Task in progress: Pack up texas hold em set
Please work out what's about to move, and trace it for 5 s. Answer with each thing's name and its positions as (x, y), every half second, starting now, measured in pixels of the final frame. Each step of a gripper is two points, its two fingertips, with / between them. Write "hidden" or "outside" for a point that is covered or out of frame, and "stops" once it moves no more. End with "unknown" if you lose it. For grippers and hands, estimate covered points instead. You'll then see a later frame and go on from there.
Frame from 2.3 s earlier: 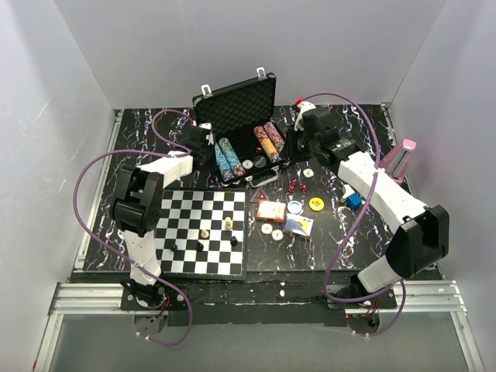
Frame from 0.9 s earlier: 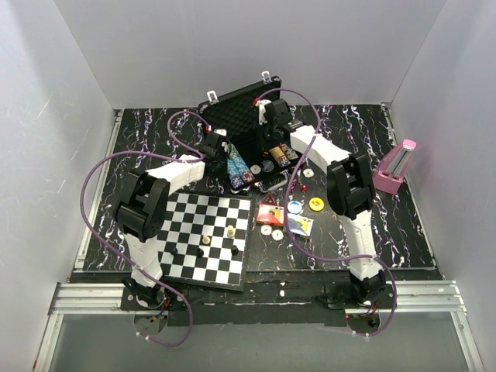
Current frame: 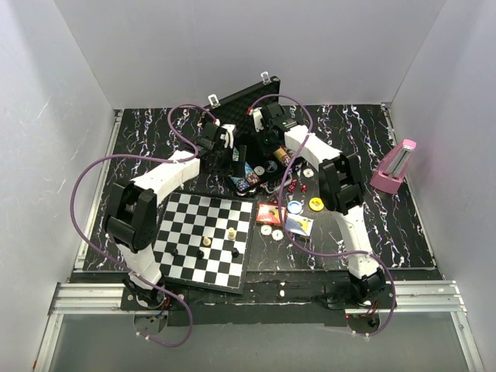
robot's left gripper: (221, 173)/(245, 175) (216, 162)/(241, 164) (216, 164)/(240, 166) stops

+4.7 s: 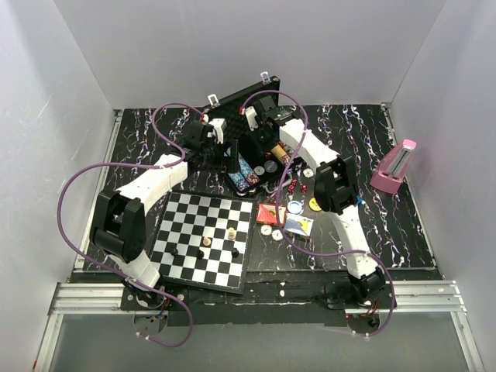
robot's left gripper: (216, 167)/(240, 169) (216, 167)/(240, 169) (216, 167)/(240, 169) (216, 167)/(240, 169) (216, 167)/(240, 169) (210, 159)/(235, 162) (199, 165)/(225, 168) stops
robot's right gripper: (260, 155)/(262, 153) (263, 160)/(265, 158) (264, 158)/(266, 156) (260, 161)/(266, 156) (254, 154)/(269, 143) (267, 145)/(287, 135) (299, 179)/(311, 177) (299, 189)/(308, 189) (303, 186)/(305, 186) (294, 168)/(294, 168) (265, 150)/(265, 150)

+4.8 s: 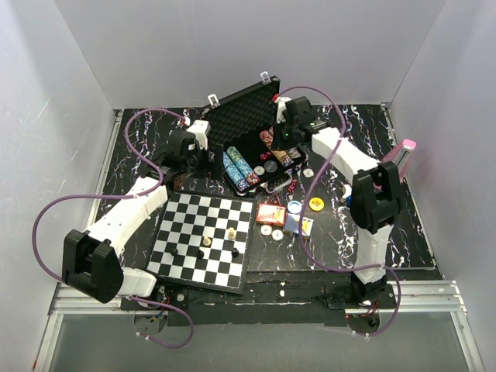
robot's right gripper: (274, 147)/(274, 147) (259, 151)/(259, 151) (258, 154)/(258, 154) (255, 158)/(255, 158) (257, 157)/(257, 157) (258, 159)/(258, 159) (250, 163)/(260, 158) (246, 156)/(258, 149) (263, 161)/(276, 156) (293, 178)/(304, 179) (291, 186)/(298, 188)

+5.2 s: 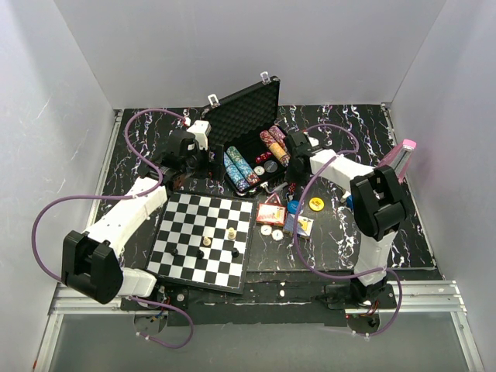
robot's right gripper: (290, 182)/(297, 184) (288, 185)/(294, 186) (288, 186)/(294, 187) (287, 189)/(295, 189) (289, 190)/(293, 189) (279, 172)/(282, 171) (257, 149)/(260, 148) (251, 158)/(254, 157) (253, 161)/(256, 160) stops

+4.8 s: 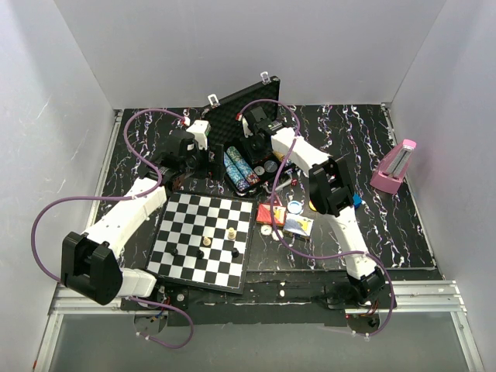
red die: (268, 154) (268, 154) (268, 154) (268, 154) (268, 154) (268, 154) (268, 154) (268, 154) (271, 159) (273, 163) (274, 164)
red card deck: (270, 215) (270, 215) (270, 215) (270, 215) (270, 215) (270, 215) (270, 215) (270, 215) (269, 221) (268, 225) (268, 226)
white poker chip: (267, 230) (267, 230) (267, 230) (267, 230) (267, 230) (267, 230) (267, 230) (267, 230) (265, 237) (264, 241) (264, 242)
robot's left gripper: (200, 165)/(226, 169) (200, 165)/(226, 170) (200, 165)/(226, 170) (206, 174)/(232, 176) (209, 174)/(232, 171) (210, 173)/(233, 169) (210, 173)/(232, 169) (210, 172)/(232, 168) (210, 169)/(232, 165) (208, 162)/(230, 159) (197, 158)/(222, 157)
robot's right gripper: (253, 163)/(257, 160) (250, 163)/(257, 159) (246, 154)/(255, 149) (285, 149)/(293, 148) (302, 148)/(306, 148) (301, 146)/(305, 146) (299, 151)/(302, 151) (302, 153)/(302, 153) (305, 161)/(305, 161) (308, 170)/(313, 171) (300, 168)/(308, 168)

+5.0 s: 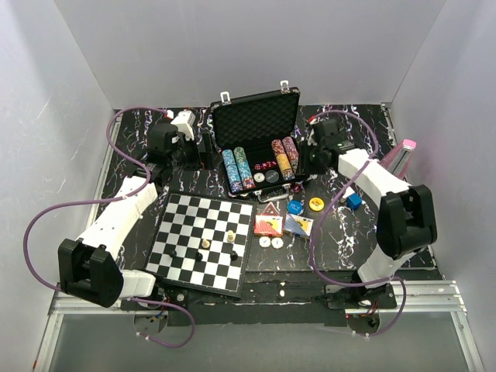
robot's right gripper: (298, 172)/(306, 172) (294, 187)/(302, 186) (295, 189)/(300, 189) (296, 190)/(300, 190) (300, 194)/(304, 194) (269, 165)/(273, 164) (252, 165)/(256, 164) (252, 164)/(255, 163) (252, 164)/(256, 163) (251, 156)/(254, 155) (253, 165)/(256, 164)

